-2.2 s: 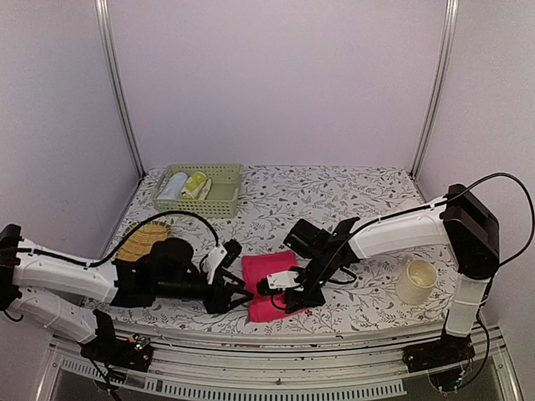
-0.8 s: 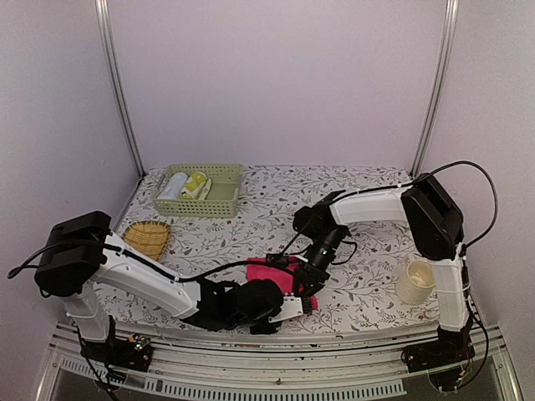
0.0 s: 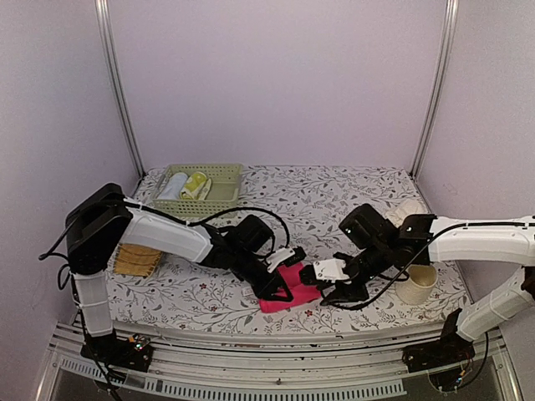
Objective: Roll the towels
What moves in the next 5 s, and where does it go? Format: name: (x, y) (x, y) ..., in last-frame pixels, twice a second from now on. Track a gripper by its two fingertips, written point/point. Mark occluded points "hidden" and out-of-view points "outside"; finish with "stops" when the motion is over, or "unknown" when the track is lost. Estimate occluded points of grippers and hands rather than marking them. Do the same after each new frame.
pink towel: (286, 287) (281, 283) (280, 285) (276, 298) (275, 300) (276, 298) (278, 296) (288, 292) (296, 292) (296, 296) (294, 300)
robot's left gripper: (289, 297)/(290, 300) (287, 296)/(289, 297) (281, 291)/(284, 292) (250, 266)/(258, 273) (224, 289)/(233, 301) (264, 305)/(271, 326) (273, 302)/(276, 315) (281, 301)/(282, 305) (292, 301)/(294, 303) (290, 300)/(292, 301) (288, 299)/(289, 300)
robot's right gripper: (322, 304)/(318, 289) (299, 306)/(295, 289) (290, 300)/(288, 288) (286, 309)/(284, 302) (284, 310)/(283, 307) (283, 308)/(283, 306) (284, 307)/(284, 306) (311, 272)/(310, 265) (338, 265)/(337, 251) (314, 302)/(310, 284) (303, 307)/(299, 290)

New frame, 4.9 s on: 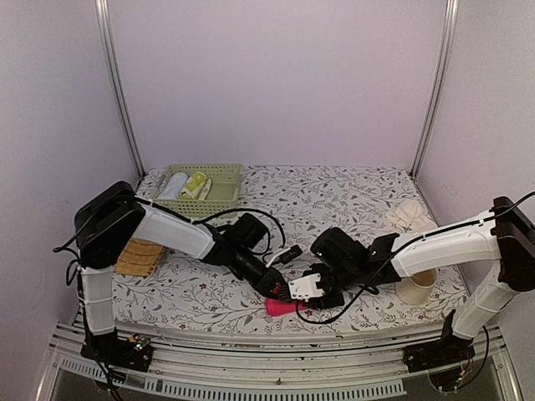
pink towel: (294, 300) (292, 299) (293, 296) (295, 299) (300, 302) (304, 303) (305, 302) (304, 300) (294, 290) (279, 273) (271, 222)
robot's left gripper: (288, 299)/(290, 300) (266, 282)/(274, 289) (246, 278)/(257, 297) (273, 291)/(279, 315) (296, 296)/(297, 321) (300, 295)/(301, 318) (301, 299)/(302, 312) (299, 295)/(302, 306) (297, 291)/(300, 300) (277, 274)/(281, 281) (268, 231)/(274, 236)
robot's right gripper: (304, 307)/(300, 290) (300, 305)/(298, 297) (299, 295)/(298, 292) (300, 297)/(299, 296) (304, 302)/(304, 302) (307, 302)/(307, 303) (315, 287)/(315, 288) (338, 256)/(337, 249) (342, 258)/(342, 247) (347, 243)/(349, 231) (366, 220)/(372, 212)

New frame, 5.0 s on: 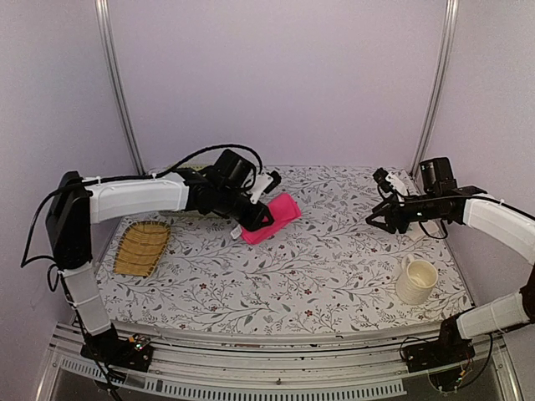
pink towel: (271, 218) (235, 162) (216, 164) (207, 181) (206, 185) (208, 186) (210, 187) (213, 186) stops
robot's left gripper: (264, 216)/(270, 221) (228, 161)/(236, 163) (207, 161)/(215, 162) (201, 180)/(208, 182) (199, 185)/(205, 187) (196, 183)/(212, 187) (193, 178)/(216, 182) (196, 176)/(221, 181) (195, 169)/(220, 175) (202, 172)/(225, 179) (223, 164)/(247, 179)
robot's right gripper: (366, 221)/(373, 212) (367, 220)/(373, 212) (367, 221)/(373, 213) (367, 222)/(373, 213) (366, 223)/(373, 215) (366, 224)/(372, 216) (366, 224)/(372, 216) (366, 224)/(372, 216) (380, 207)/(391, 200) (401, 216)/(413, 214) (399, 224)/(412, 221)

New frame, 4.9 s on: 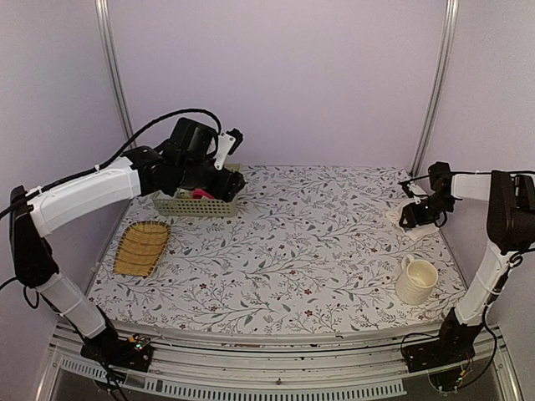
cream white towel: (413, 220) (413, 220) (393, 202) (356, 214) (347, 241) (358, 253) (356, 253) (352, 250) (348, 241) (324, 203) (288, 260)
robot's left gripper: (220, 172)/(243, 185) (246, 150)/(271, 170) (252, 181)/(275, 201) (230, 179)/(254, 193) (248, 231)/(262, 242) (299, 235)/(307, 242) (302, 250)/(307, 255) (293, 245)/(300, 250) (303, 248)/(304, 248) (274, 150)/(274, 150) (265, 261)/(265, 261)
robot's right gripper: (400, 224)/(413, 221) (398, 223)/(411, 220) (393, 197)/(394, 196) (362, 136)/(362, 136) (391, 214)/(400, 211) (388, 219)/(398, 215) (393, 229)/(404, 226) (389, 225)/(400, 222) (390, 224)/(391, 224) (400, 150)/(401, 149) (387, 228)/(392, 218)

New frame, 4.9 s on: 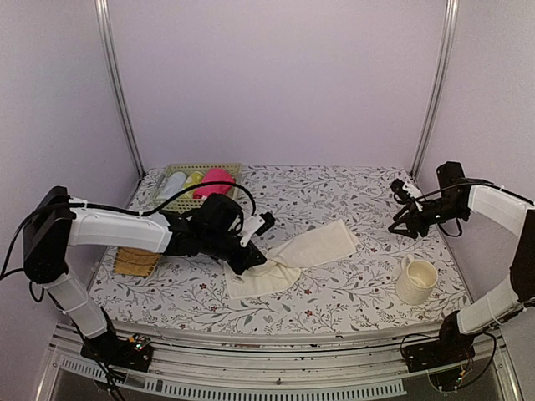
cream white towel: (288, 260) (288, 260) (288, 260) (288, 260) (288, 260) (289, 257) (291, 256) (291, 256) (291, 256) (292, 240) (287, 182)
robot's left gripper: (264, 259)/(264, 259) (265, 255)/(265, 256) (262, 251)/(262, 251) (260, 252)/(260, 252) (260, 252)/(260, 252) (231, 237)/(241, 242) (214, 255)/(226, 257) (235, 227)/(244, 227) (239, 230)/(245, 231) (242, 234)/(243, 234) (205, 156)/(206, 156)
robot's right gripper: (389, 230)/(394, 220) (353, 243)/(355, 232) (352, 249)/(352, 237) (356, 256)/(355, 246) (351, 248)/(351, 247) (353, 217)/(353, 216) (358, 215)/(358, 214) (357, 214)/(358, 213) (357, 214)/(357, 214) (357, 216)/(358, 215) (372, 145)/(373, 144)

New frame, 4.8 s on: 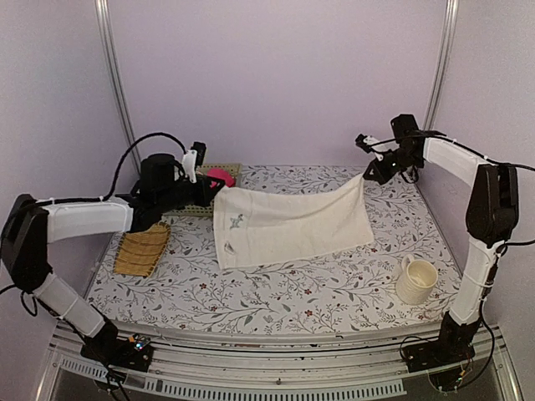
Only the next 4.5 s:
cream white towel: (293, 226) (285, 204) (283, 260) (288, 256) (289, 255) (289, 257) (285, 267) stops
robot's left gripper: (222, 183)/(223, 184) (184, 158)/(185, 158) (185, 200)/(185, 200) (201, 211)/(213, 210) (208, 249)/(210, 249) (214, 284)/(215, 284) (210, 308)/(210, 308) (199, 272)/(211, 272) (193, 253)/(205, 252) (190, 247)/(202, 246)
robot's right gripper: (365, 177)/(366, 176) (377, 152)/(377, 151) (384, 207)/(385, 206) (357, 204)/(363, 200) (358, 255)/(361, 250) (367, 270)/(369, 266) (370, 273)/(372, 268) (359, 219)/(362, 213) (344, 216)/(349, 212) (341, 223)/(345, 220)

